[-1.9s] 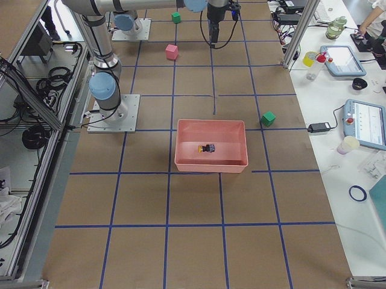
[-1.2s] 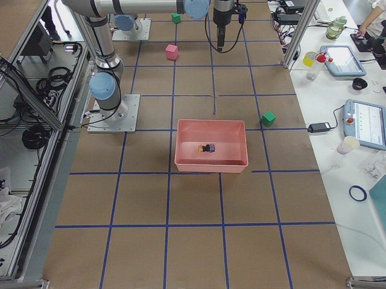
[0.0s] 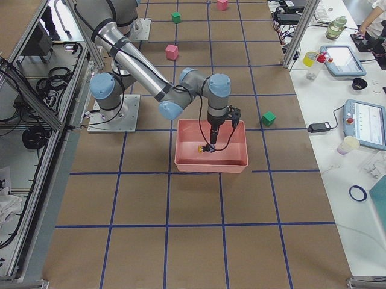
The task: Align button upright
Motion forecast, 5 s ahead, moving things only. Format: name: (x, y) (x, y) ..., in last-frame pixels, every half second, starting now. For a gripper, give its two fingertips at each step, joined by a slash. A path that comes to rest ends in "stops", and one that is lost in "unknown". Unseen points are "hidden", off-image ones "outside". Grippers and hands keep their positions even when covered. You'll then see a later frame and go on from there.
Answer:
robot's right gripper: (216, 129)/(213, 144) (215, 133)/(214, 149) (214, 133)/(215, 148) (214, 134)/(216, 150) (215, 137)/(217, 153) (214, 137)/(216, 152) (212, 137)/(214, 152) (211, 138)/(213, 153) (208, 138)/(211, 153) (207, 139)/(209, 153) (208, 143)/(209, 151)

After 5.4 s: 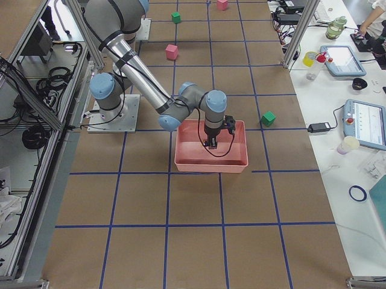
yellow-capped push button: (210, 143) (216, 138) (226, 102) (221, 68) (211, 59) (210, 60) stops
robot's left gripper: outside outside outside outside outside/(184, 2) outside/(183, 7) (185, 9)/(183, 16) (186, 15)/(184, 23) (187, 19)/(185, 26) (188, 25)/(186, 32) (189, 32)/(188, 39)
robot's right gripper: (210, 142)/(211, 149) (216, 135)/(217, 143) (229, 101)/(230, 108) (220, 62)/(221, 67) (210, 55)/(211, 59) (209, 57)/(211, 62) (209, 58)/(211, 62) (210, 49)/(215, 58) (212, 47)/(216, 58) (210, 33)/(212, 45) (212, 29)/(211, 41)

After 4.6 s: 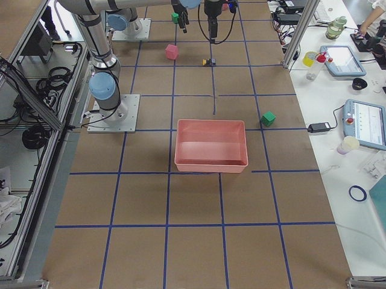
robot's left gripper: (188, 26)/(186, 33) (189, 33)/(188, 40) (192, 39)/(191, 46) (193, 44)/(192, 52) (196, 50)/(195, 57) (199, 54)/(198, 61) (202, 56)/(201, 63) (204, 59)/(203, 65) (205, 60)/(205, 66) (204, 63)/(203, 67) (202, 64)/(203, 67)

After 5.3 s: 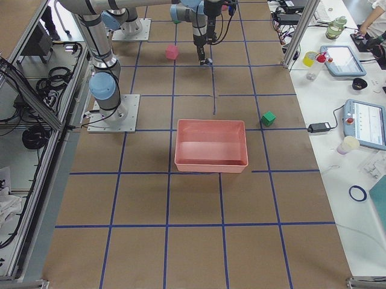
yellow-capped push button: (206, 61) (203, 60) (200, 59) stops
robot's left gripper: (201, 61)/(202, 65) (197, 58)/(199, 60) (195, 58)/(199, 60) (194, 59)/(199, 60) (195, 59)/(200, 60) (195, 60)/(201, 61) (195, 55)/(208, 57) (209, 40)/(222, 41) (218, 19)/(225, 22) outside/(212, 4) outside

